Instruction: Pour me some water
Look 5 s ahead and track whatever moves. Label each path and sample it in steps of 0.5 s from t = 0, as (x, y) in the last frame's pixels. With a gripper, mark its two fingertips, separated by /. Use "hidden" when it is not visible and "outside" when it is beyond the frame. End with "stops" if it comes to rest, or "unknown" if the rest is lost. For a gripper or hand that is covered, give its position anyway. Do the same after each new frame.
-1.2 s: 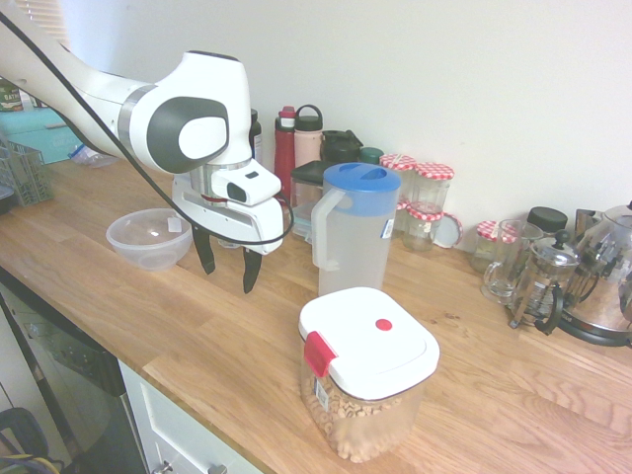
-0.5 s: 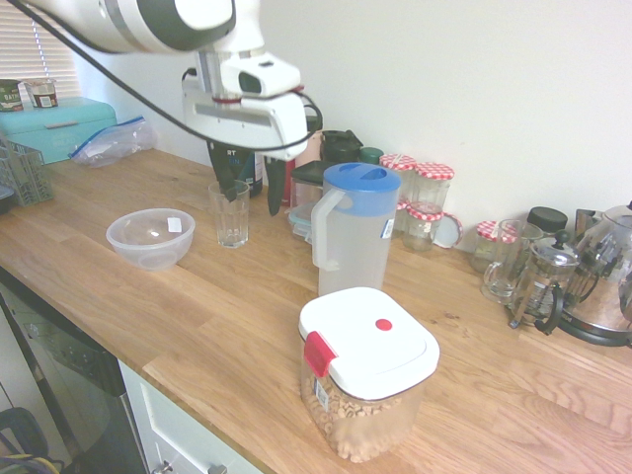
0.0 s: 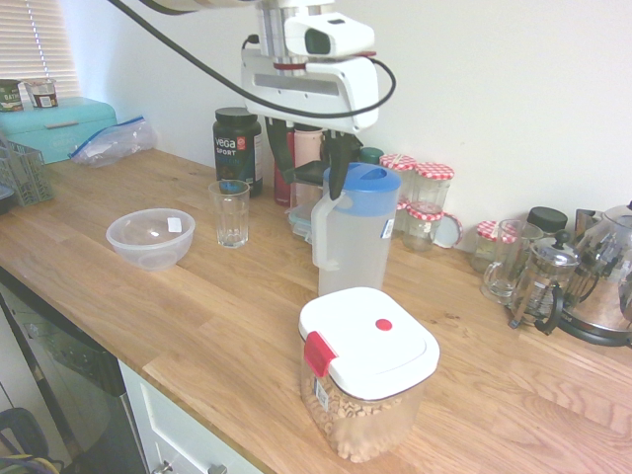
translucent pitcher with blue lid: (355, 234) (355, 234) (355, 234) (359, 233) (360, 232) (358, 218) (318, 184) (268, 168) (263, 174) (268, 182) (275, 190)
gripper: (334, 192)/(293, 178) (352, 227)/(312, 212) (353, 235)/(317, 219) (346, 232)/(326, 223) (338, 229)/(333, 227) (342, 213)/(337, 211) (307, 161)/(301, 161) (277, 160)/(272, 161) (274, 147)/(269, 149) stops

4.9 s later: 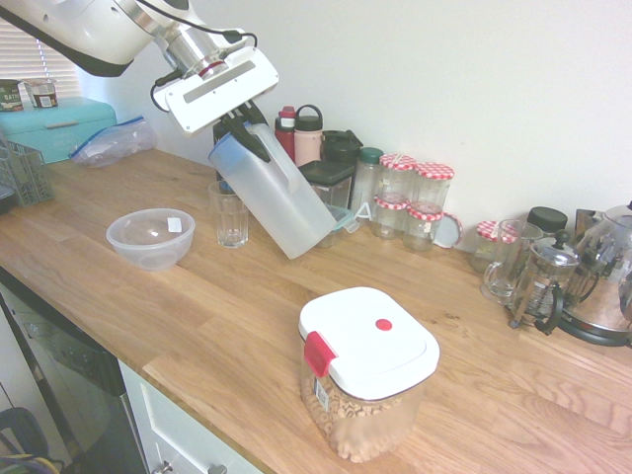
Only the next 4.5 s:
translucent pitcher with blue lid: (273, 189) (283, 194) (285, 191) (284, 191) (279, 188) (280, 177) (326, 177) (352, 195) (369, 212) (360, 223)
gripper: (273, 149)/(270, 152) (280, 152)/(277, 155) (278, 151)/(275, 153) (277, 149)/(274, 152) (275, 148)/(272, 151) (281, 137)/(277, 140) (337, 151)/(332, 153) (358, 192)/(352, 192) (359, 202)/(354, 201) (340, 215)/(336, 214)

